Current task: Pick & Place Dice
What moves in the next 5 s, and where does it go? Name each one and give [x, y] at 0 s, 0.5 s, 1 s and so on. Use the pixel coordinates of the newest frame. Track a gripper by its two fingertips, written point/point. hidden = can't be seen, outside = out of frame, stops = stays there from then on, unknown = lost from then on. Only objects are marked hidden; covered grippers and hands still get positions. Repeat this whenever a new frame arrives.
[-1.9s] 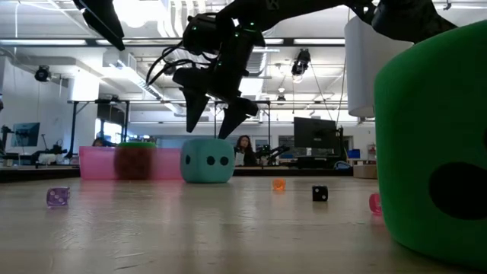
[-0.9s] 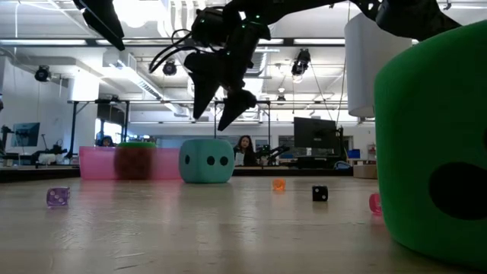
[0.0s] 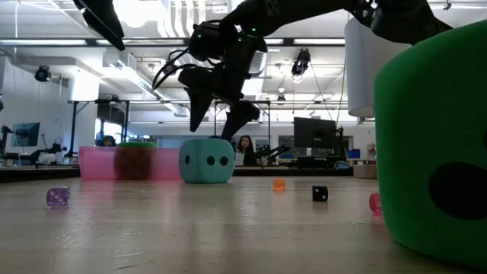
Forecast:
teal foam die: [207, 161] [204, 161] [203, 160] [201, 160] [200, 160] stops
robot's right gripper: [193, 130]/[221, 142] [190, 135]/[218, 147] [190, 138]/[218, 150] [196, 138]/[216, 152] [196, 140]/[216, 152] [193, 139]/[214, 151] [193, 126]/[214, 137] [192, 127]/[214, 136] [191, 129]/[213, 138] [189, 129]/[212, 138] [185, 131]/[209, 140]

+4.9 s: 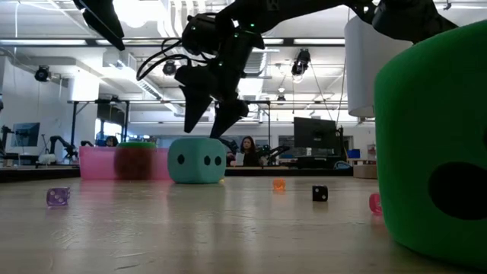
teal foam die: [197, 161] [197, 159] [198, 161] [198, 161] [198, 161] [199, 161] [199, 161] [199, 161] [199, 161] [199, 161] [200, 145]
robot's right gripper: [187, 132]/[211, 140] [183, 135]/[207, 143] [183, 129]/[207, 137] [189, 137]/[212, 144] [189, 142]/[212, 149] [192, 149]/[214, 156] [195, 151]/[214, 157] [196, 151]/[214, 157] [196, 151]/[213, 156] [194, 150]/[211, 155] [198, 140]/[215, 145]

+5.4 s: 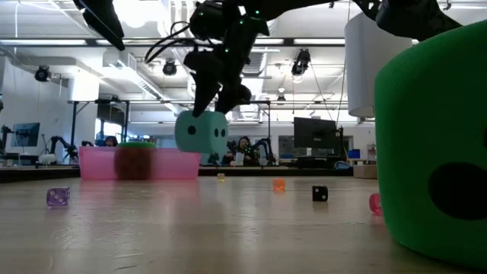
teal foam die: [201, 132] [199, 112] [188, 112] [184, 128] [182, 141] [179, 153] [177, 161] stops
robot's right gripper: [197, 115]/[212, 121] [199, 97]/[210, 103] [184, 91]/[192, 98] [187, 113]/[193, 117] [185, 124]/[191, 127] [182, 120]/[189, 126] [186, 103]/[193, 110] [207, 67]/[210, 81] [232, 12]/[229, 34] outside/[248, 0] outside

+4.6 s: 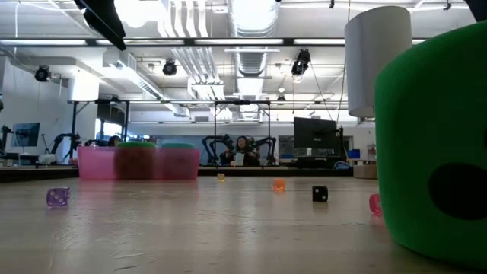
robot's left gripper: [125, 50]/[124, 38] [124, 50]/[121, 35] [121, 29]/outside outside outside outside outside outside outside stops

